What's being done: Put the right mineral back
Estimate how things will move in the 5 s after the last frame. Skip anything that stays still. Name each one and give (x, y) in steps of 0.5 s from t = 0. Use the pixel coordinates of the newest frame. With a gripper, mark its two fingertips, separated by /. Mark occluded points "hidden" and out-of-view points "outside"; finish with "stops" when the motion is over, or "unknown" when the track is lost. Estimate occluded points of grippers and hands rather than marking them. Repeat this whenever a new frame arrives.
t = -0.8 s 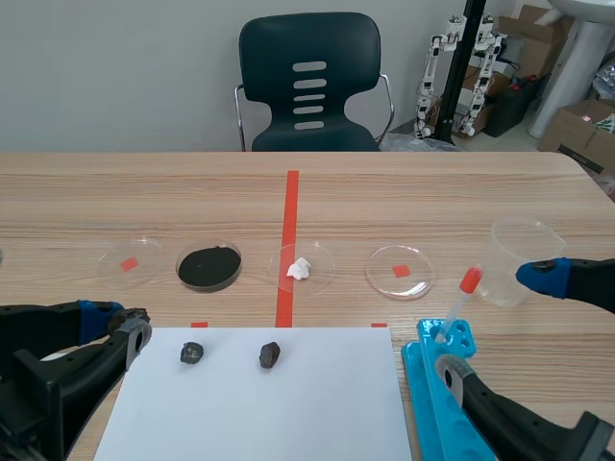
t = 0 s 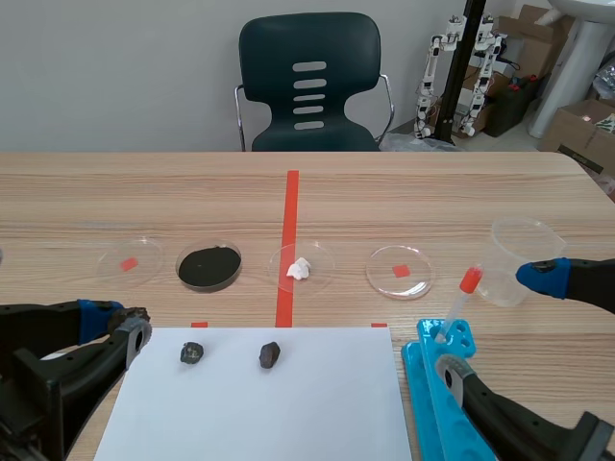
small dark brown mineral: (132, 319) (215, 320) (298, 322) (365, 324) (362, 330) (362, 333) (362, 334) (362, 336) hidden hidden hidden
robot's left gripper: (121, 318)/(133, 325) (191, 269)/(202, 275) (325, 311)/(334, 319) (366, 319)/(374, 324) (361, 327)/(369, 331) (355, 330)/(363, 335) (352, 330)/(374, 345) (344, 306)/(394, 341) (314, 266)/(368, 305) stops

